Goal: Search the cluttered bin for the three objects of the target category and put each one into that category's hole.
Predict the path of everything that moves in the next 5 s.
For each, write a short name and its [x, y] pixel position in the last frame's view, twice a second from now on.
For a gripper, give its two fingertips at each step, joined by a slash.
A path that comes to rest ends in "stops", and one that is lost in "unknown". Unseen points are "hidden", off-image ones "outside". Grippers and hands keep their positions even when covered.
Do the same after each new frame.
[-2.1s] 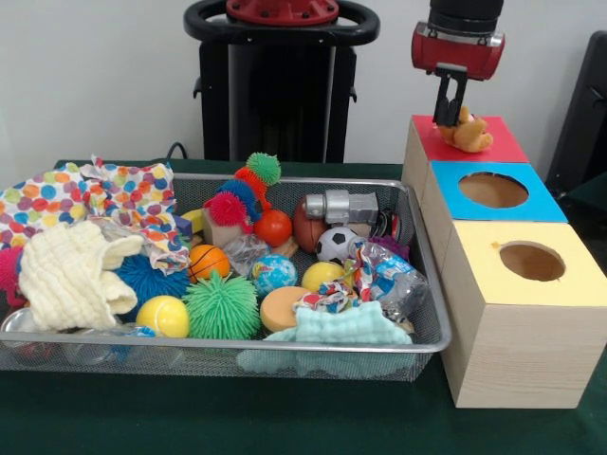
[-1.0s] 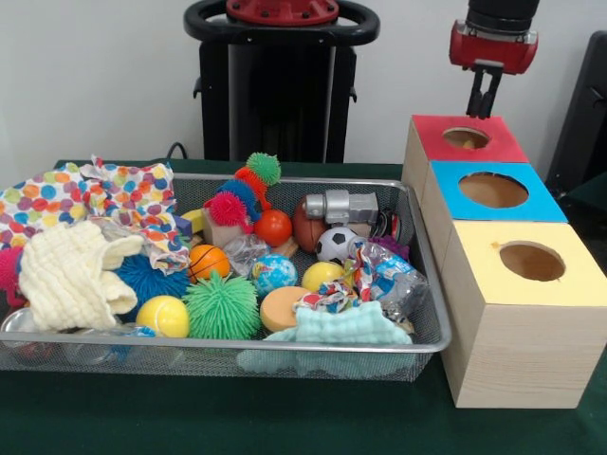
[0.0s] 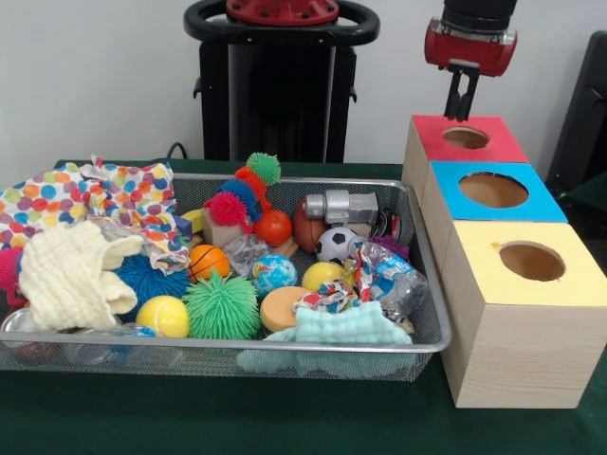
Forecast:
plastic bottle with blue label: [389, 275] [389, 275] [389, 275] [389, 275] [389, 275] [389, 275] [389, 275] [389, 277] [385, 287] [371, 304] [371, 304]
polka-dot cloth: [340, 288] [340, 288] [340, 288] [340, 288] [340, 288] [340, 288] [340, 288] [339, 289] [333, 291] [320, 293] [319, 293]
mint green cloth: [333, 342] [333, 342] [333, 342] [333, 342] [333, 342] [333, 342] [333, 342] [333, 342] [329, 344] [316, 348] [316, 348]
gripper: [449, 118]/[449, 118] [451, 90]/[451, 90] [414, 95]/[414, 95] [411, 121]/[409, 121] [407, 144]/[377, 139] [397, 159]/[367, 153] [414, 196]/[382, 190] [421, 232]/[388, 224] [422, 270]/[387, 260] [416, 306]/[381, 295] [416, 306]/[380, 295]

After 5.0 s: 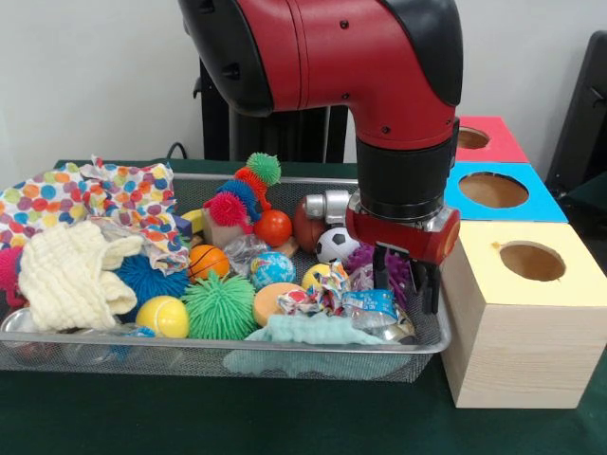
plastic bottle with blue label: [371, 304] [367, 304] [357, 307] [330, 309] [254, 295] [200, 280] [201, 278] [224, 280] [244, 282] stops
polka-dot cloth: [320, 293] [315, 290] [303, 282] [282, 285] [211, 286] [159, 290] [155, 291] [159, 290] stops
mint green cloth: [316, 348] [313, 348] [307, 346] [289, 344] [248, 342] [227, 337] stops
crushed drink can: [390, 328] [390, 328] [389, 329] [385, 327] [377, 325] stops
gripper: [416, 306]/[380, 295] [417, 308]/[380, 297] [405, 329]/[370, 318] [391, 339]/[357, 328] [324, 326]/[293, 314] [225, 294]/[195, 280] [227, 285]/[194, 272] [260, 280]/[226, 268] [311, 249]/[277, 241] [377, 220]/[343, 216] [381, 220]/[346, 217]

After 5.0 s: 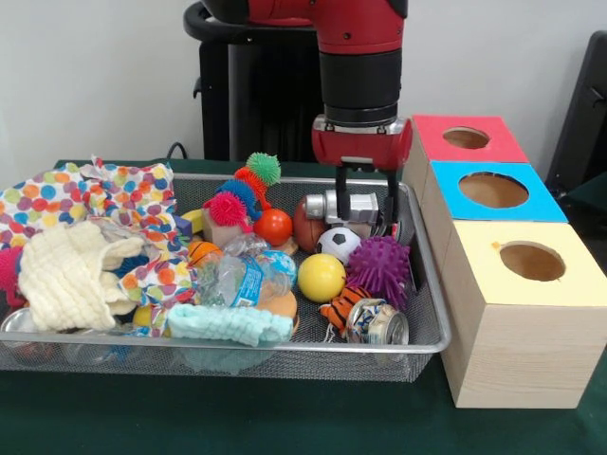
crushed drink can: [377, 325] [377, 325] [377, 325] [377, 325] [377, 325] [377, 325] [377, 325] [373, 329] [366, 339] [377, 341] [384, 340]
gripper: [381, 220]/[346, 217] [379, 224]/[344, 221] [412, 241]/[374, 237] [424, 284]/[384, 279] [399, 303]/[360, 296] [391, 289]/[354, 281] [382, 293]/[346, 285] [372, 302]/[338, 295] [344, 308]/[310, 298] [330, 324]/[297, 313] [341, 328]/[309, 318]

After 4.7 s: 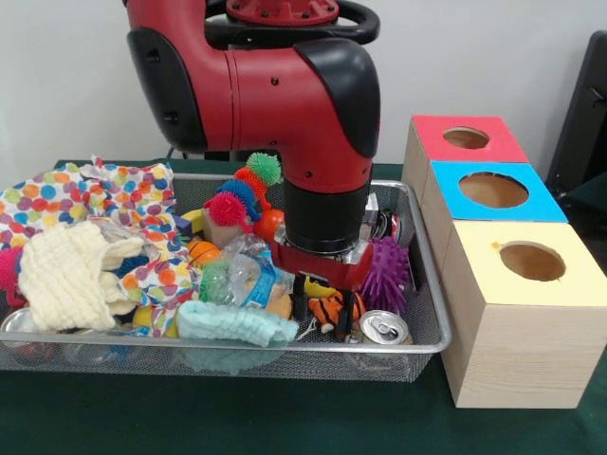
orange plush tiger: [337, 311] [346, 308] [349, 308] [349, 307] [357, 287] [388, 224] [435, 144] [477, 91] [489, 85] [462, 112] [428, 134]
gripper: [332, 327]/[299, 317] [345, 325]/[314, 316] [345, 323]/[320, 316] [336, 321]/[328, 318] [338, 311]/[330, 309] [373, 236]/[364, 235] [405, 155]/[394, 153] [469, 95]/[458, 94] [471, 97]/[461, 96] [442, 127]/[432, 126] [411, 150]/[402, 148]

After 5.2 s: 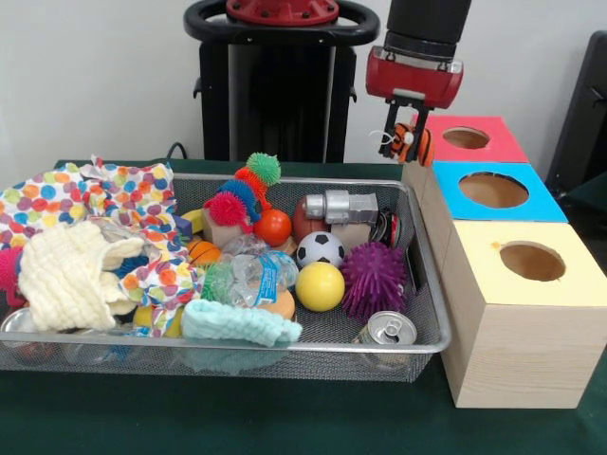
orange plush tiger: [412, 145] [411, 143] [432, 120] [457, 114] [458, 128] [445, 134] [444, 132] [454, 129] stops
gripper: [397, 155]/[389, 154] [392, 155]/[383, 153] [414, 130]/[405, 129] [438, 125]/[430, 124] [441, 140]/[433, 138] [428, 145]/[420, 143] [426, 141]/[418, 139] [438, 139]/[430, 137] [438, 139]/[431, 137] stops

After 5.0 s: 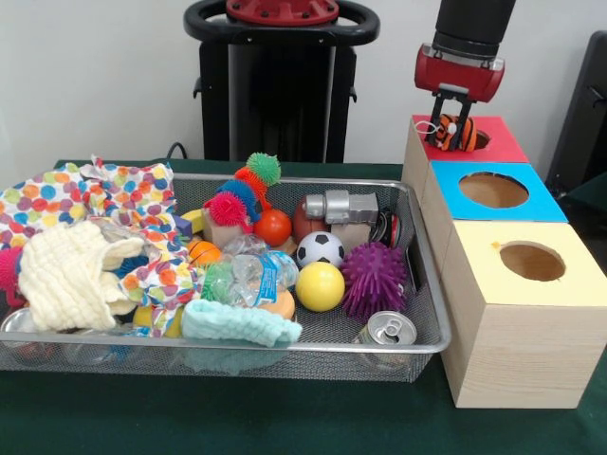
orange plush tiger: [455, 133] [456, 131] [460, 124] [463, 123] [465, 122] [459, 123] [449, 118] [445, 107] [446, 118] [446, 119] [454, 125]
gripper: [438, 144]/[430, 142] [439, 142]/[432, 140] [443, 133]/[436, 131] [447, 131]/[439, 130] [455, 134]/[430, 128] [441, 133]/[433, 131] [426, 129]/[423, 128] [433, 114]/[416, 108] [449, 114]/[419, 105] [449, 114]/[420, 105] [458, 105]/[428, 96]

